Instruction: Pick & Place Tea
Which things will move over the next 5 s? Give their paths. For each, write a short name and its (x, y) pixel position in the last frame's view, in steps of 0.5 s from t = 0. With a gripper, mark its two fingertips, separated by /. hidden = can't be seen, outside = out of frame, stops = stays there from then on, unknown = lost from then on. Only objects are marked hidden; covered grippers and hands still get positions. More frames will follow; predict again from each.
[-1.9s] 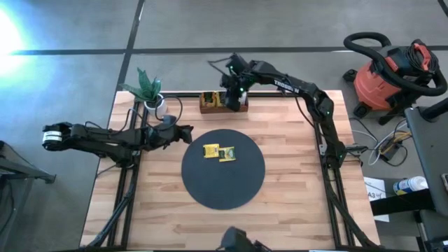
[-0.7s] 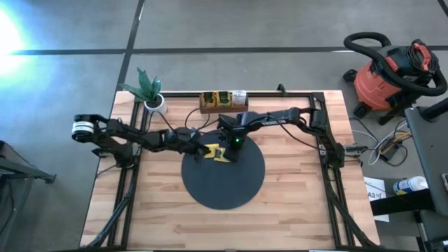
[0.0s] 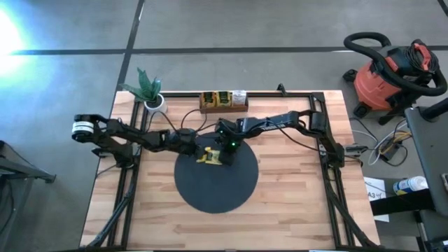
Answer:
green tea packet: (214, 157) (214, 157) (214, 157) (216, 157) (217, 158) (218, 159) (219, 157) (220, 152) (223, 146) (226, 144) (227, 143)
robot's left gripper: (206, 151)/(208, 152) (203, 150)/(206, 151) (206, 151)/(208, 152) (210, 149)/(212, 150) (212, 150)/(215, 151) (215, 153)/(218, 155) (219, 151)/(219, 151) (221, 147)/(222, 147) (225, 140)/(225, 140) stops
robot's right gripper: (221, 160)/(221, 158) (220, 160)/(220, 158) (217, 159)/(218, 158) (218, 159)/(218, 158) (218, 159)/(218, 158) (217, 158)/(218, 156) (220, 149)/(220, 147) (227, 144)/(226, 141) (229, 143)/(228, 137) (229, 141)/(228, 138) (229, 140)/(229, 140)

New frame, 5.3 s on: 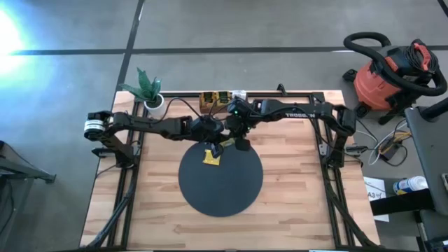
green tea packet: (227, 142) (227, 115) (227, 106) (226, 102) stops
robot's left gripper: (226, 138)/(227, 139) (217, 134)/(220, 138) (207, 121)/(211, 124) (195, 120)/(199, 123) (193, 127)/(197, 129) (194, 128)/(197, 130) (193, 138)/(197, 140) (193, 143)/(197, 144) (193, 143)/(197, 145) (200, 159)/(203, 161) (202, 161)/(205, 162)
robot's right gripper: (229, 137)/(229, 137) (229, 118)/(229, 118) (228, 101)/(228, 101) (229, 98)/(229, 98) (228, 99)/(228, 99) (229, 102)/(229, 102) (230, 108)/(230, 107) (230, 106)/(231, 104) (225, 102)/(226, 99) (226, 137)/(226, 135) (221, 155)/(222, 153)

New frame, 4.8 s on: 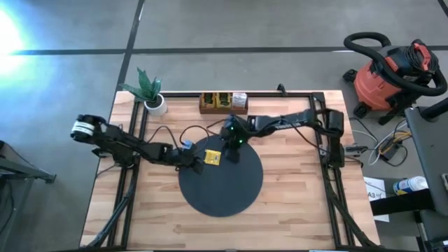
yellow tea packet: (212, 157) (211, 157) (212, 157) (212, 157) (211, 157) (207, 157) (203, 156) (200, 156) (200, 147) (201, 132) (200, 132)
round dark mat: (221, 175) (221, 177) (220, 178) (220, 178) (220, 178) (220, 178) (220, 178) (220, 178) (212, 183) (197, 189) (204, 183)
robot's left gripper: (202, 161)/(205, 163) (205, 160)/(209, 162) (210, 156)/(213, 157) (211, 158)/(211, 158) (204, 154)/(204, 154) (203, 145)/(203, 145) (205, 151)/(205, 151) (199, 157)/(199, 157) (202, 145)/(202, 145) (199, 134)/(199, 134) (198, 134)/(198, 134)
robot's right gripper: (222, 154)/(222, 151) (220, 159)/(221, 157) (220, 160)/(220, 158) (216, 155)/(216, 154) (220, 142)/(220, 140) (222, 142)/(222, 141) (222, 144)/(222, 143) (231, 148)/(231, 146) (244, 160)/(244, 158) (222, 167)/(222, 165) (230, 163)/(230, 161)

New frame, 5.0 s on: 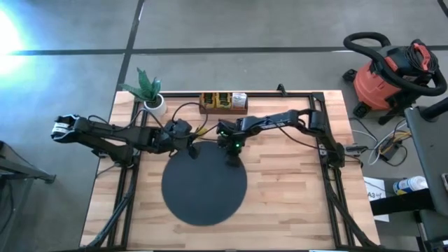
yellow tea packet: (200, 132) (200, 136) (204, 144) (210, 146) (213, 144) (219, 136) (224, 127) (227, 119) (222, 109) stops
round dark mat: (204, 183) (214, 175) stops
robot's left gripper: (198, 134)/(198, 134) (198, 136)/(198, 136) (200, 143)/(200, 143) (207, 147)/(207, 148) (210, 144)/(210, 144) (212, 143)/(212, 143) (210, 137)/(212, 141) (205, 134)/(209, 135) (209, 115)/(212, 114) (211, 117)/(213, 114) (218, 117)/(220, 115)
robot's right gripper: (230, 163)/(230, 161) (234, 155)/(234, 153) (228, 140)/(229, 139) (221, 143)/(220, 140) (220, 146)/(219, 141) (219, 145)/(218, 142) (220, 144)/(220, 144) (229, 118)/(229, 118) (228, 108)/(228, 108) stops

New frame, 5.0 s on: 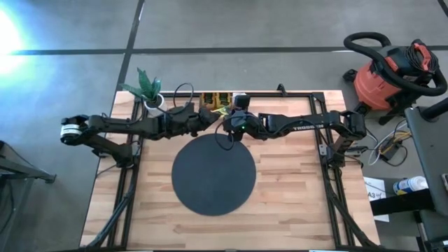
yellow tea packet: (221, 111) (221, 111) (220, 109) (222, 105) (225, 102) (225, 103) (225, 103) (224, 102) hidden hidden (221, 102)
robot's left gripper: (218, 117)/(220, 115) (218, 113)/(219, 112) (216, 109)/(216, 109) (213, 100)/(213, 100) (225, 104)/(225, 104) (222, 100)/(222, 100) (222, 106)/(222, 106) (223, 106)/(223, 106) (220, 103)/(220, 105) (221, 99)/(222, 102) (226, 121)/(227, 124)
robot's right gripper: (227, 112)/(227, 111) (227, 112)/(227, 111) (224, 116)/(225, 114) (236, 126)/(239, 119) (257, 122)/(260, 118) (257, 125)/(260, 120) (259, 124)/(261, 120) (260, 124)/(262, 121) (260, 125)/(262, 122) (258, 125)/(260, 122) (268, 126)/(269, 124)

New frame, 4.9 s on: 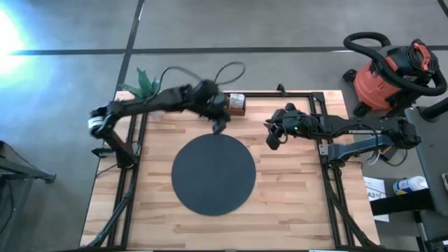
robot's left gripper: (229, 114)/(230, 117) (201, 133)/(202, 135) (184, 134)/(183, 136) (183, 140)/(183, 141) (180, 146)/(179, 148) stops
robot's right gripper: (263, 124)/(265, 122) (281, 128)/(282, 126) (284, 128)/(286, 126) (284, 129)/(285, 126) (284, 129)/(285, 126) (284, 129)/(285, 126) (284, 129)/(285, 126) (284, 129)/(285, 127) (284, 129)/(285, 126) (283, 129)/(285, 127) (284, 133)/(284, 130)

